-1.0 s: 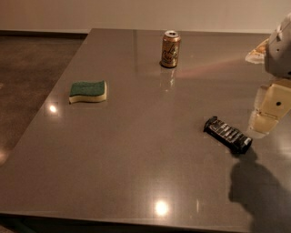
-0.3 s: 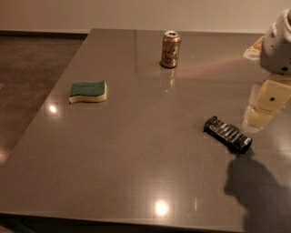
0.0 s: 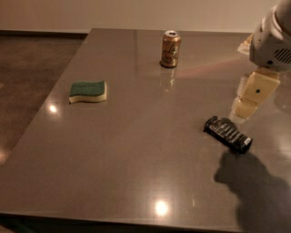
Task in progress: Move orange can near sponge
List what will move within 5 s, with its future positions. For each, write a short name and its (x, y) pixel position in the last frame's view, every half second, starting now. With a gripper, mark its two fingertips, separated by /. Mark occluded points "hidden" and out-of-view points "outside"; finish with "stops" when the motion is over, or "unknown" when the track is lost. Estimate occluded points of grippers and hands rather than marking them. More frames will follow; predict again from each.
orange soda can: (170, 49) (170, 49) (170, 49) (170, 49) (170, 49) (170, 49) (170, 49) (170, 49) (170, 49) (167, 50) (163, 50)
robot gripper: (236, 119)/(240, 49) (205, 92)/(222, 40) (188, 73)/(210, 35) (181, 62)/(204, 32) (172, 55)/(196, 31) (167, 54)/(190, 31) (161, 53)/(184, 30) (157, 52)/(179, 30) (156, 51)/(176, 31) (155, 50)/(172, 33) (154, 50)/(167, 36)

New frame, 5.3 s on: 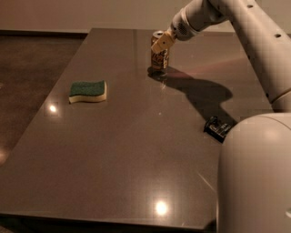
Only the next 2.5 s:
orange soda can: (160, 51) (148, 57) (137, 65) (127, 72) (123, 74) (121, 74)
robot gripper: (154, 49)/(164, 37) (142, 57)/(151, 43) (131, 66)/(139, 50) (121, 73)/(129, 57) (117, 75)/(125, 59) (116, 76)/(124, 59)

